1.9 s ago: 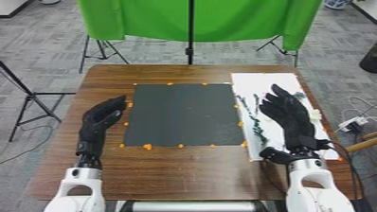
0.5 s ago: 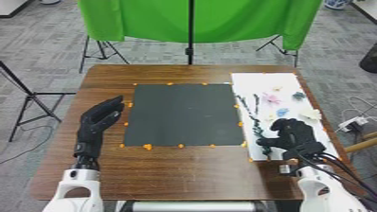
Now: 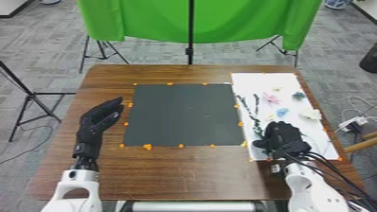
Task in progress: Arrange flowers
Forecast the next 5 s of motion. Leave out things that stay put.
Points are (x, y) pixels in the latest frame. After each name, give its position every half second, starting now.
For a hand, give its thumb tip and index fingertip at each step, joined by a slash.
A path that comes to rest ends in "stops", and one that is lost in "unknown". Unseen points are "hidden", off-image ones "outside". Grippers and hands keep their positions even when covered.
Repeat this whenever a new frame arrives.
leafy green sprig: (260, 137) (262, 140) (226, 118) (176, 120) (156, 128) (153, 130) stops
left hand: (118, 114)/(123, 98) (118, 115)/(121, 98) (104, 109)/(103, 97) (101, 112)/(100, 103) (110, 111)/(109, 101) (113, 111)/(113, 101) (114, 111)/(114, 102) (115, 112)/(114, 103) (114, 114)/(113, 104) stops
right hand: (253, 143)/(265, 134) (259, 142)/(264, 137) (227, 110)/(234, 105) (174, 107)/(179, 101) (151, 112)/(160, 103) (147, 121)/(159, 112) (147, 127)/(157, 119) (169, 131)/(179, 124) (227, 131)/(240, 124) (285, 132)/(301, 125) (310, 140)/(321, 135)

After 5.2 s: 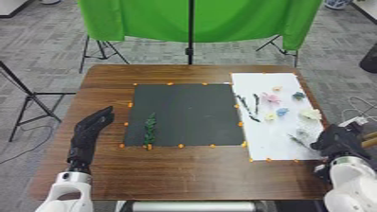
thin branching sprig with buds: (309, 142) (255, 126) (205, 115) (180, 125) (175, 128) (176, 129) stops
left hand: (113, 116)/(112, 107) (114, 117)/(114, 107) (116, 118)/(116, 108) (121, 119)/(121, 110) (124, 121)/(125, 111) (125, 121)/(125, 111) (125, 122)/(125, 112) (125, 122)/(125, 113) (121, 121)/(121, 111) (108, 118)/(111, 105) (107, 118)/(110, 104)
right hand: (311, 145)/(318, 143) (259, 126)/(264, 123) (210, 113)/(215, 109) (180, 120)/(188, 115) (175, 120)/(185, 114) (173, 129)/(184, 123) (186, 122)/(197, 117) (223, 102)/(235, 98) (247, 102)/(260, 99) (243, 108)/(251, 105) (242, 110)/(246, 106)

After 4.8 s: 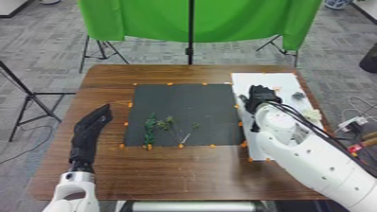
V-shaped dark green sprig: (250, 107) (246, 112) (211, 128) (214, 130) stops
left hand: (107, 118)/(110, 104) (108, 118)/(111, 105) (110, 118)/(114, 105) (111, 119)/(115, 106) (112, 120)/(116, 108) (112, 120)/(117, 108) stops
right hand: (243, 109)/(248, 104) (239, 112)/(243, 108) (213, 132)/(217, 126) (219, 132)/(223, 125) (226, 132)/(229, 124) (223, 132)/(227, 129) (218, 131)/(224, 134) (213, 130)/(220, 140) (234, 128)/(239, 131) (255, 126)/(257, 121) (271, 124)/(270, 119)

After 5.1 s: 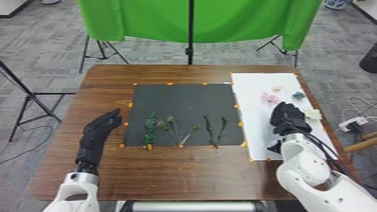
light blue flower: hidden hidden (282, 112) (282, 112) (282, 112) (282, 112) hidden (282, 112) (283, 112) (273, 111) (222, 105)
left hand: (114, 120)/(120, 108) (95, 113)/(92, 103) (88, 110)/(83, 101) (93, 110)/(86, 100) (97, 110)/(89, 98) (98, 110)/(90, 98) (94, 112)/(86, 101) (88, 112)/(80, 101) (96, 116)/(92, 104) (101, 119)/(101, 105) (98, 118)/(96, 106)
right hand: (272, 124)/(271, 120) (249, 108)/(247, 104) (163, 100)/(161, 95) (148, 113)/(146, 109) (133, 127)/(130, 122) (138, 125)/(127, 119) (181, 70)/(181, 52) (288, 98)/(297, 84) (285, 108)/(288, 100) (272, 115)/(271, 110) (222, 108)/(220, 103)

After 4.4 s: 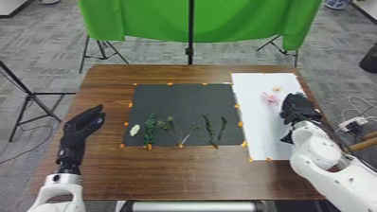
light blue flower: (283, 112) (232, 106) (180, 99) (151, 100) (152, 107) stops
large cream flower: hidden hidden hidden (310, 114) (310, 114) hidden (310, 114) (309, 115) (270, 102) (222, 85) (183, 98)
left hand: (102, 120)/(102, 105) (99, 118)/(97, 106) (96, 117)/(92, 106) (96, 115)/(91, 104) (99, 112)/(95, 101) (99, 114)/(94, 104) (100, 117)/(95, 107) (102, 119)/(97, 109) stops
right hand: (282, 117)/(282, 112) (232, 109)/(230, 104) (181, 102)/(178, 97) (152, 101)/(148, 95) (154, 103)/(149, 95) (193, 64)/(195, 48) (285, 89)/(299, 76) (302, 118)/(313, 107) (270, 109)/(275, 99) (230, 91)/(229, 82) (189, 98)/(186, 91)

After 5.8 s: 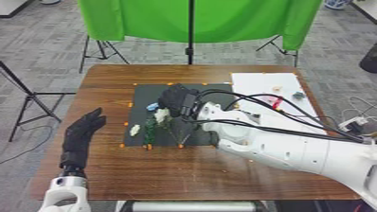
large cream flower: (163, 115) (160, 117) (163, 121) (166, 124) stops
pink flower: (271, 98) (271, 98) (271, 98) (271, 98) hidden (271, 98) (260, 95) (228, 92) (190, 108) (183, 121) (184, 128)
right hand: (166, 111)/(160, 104) (167, 115)/(158, 108) (166, 111)/(165, 103) (174, 100)/(178, 90) (223, 78)/(224, 65) (257, 87)/(267, 77) (254, 97)/(261, 90) (232, 96)/(233, 89) (195, 111)/(194, 104) (187, 116)/(188, 106) (189, 112)/(191, 102)

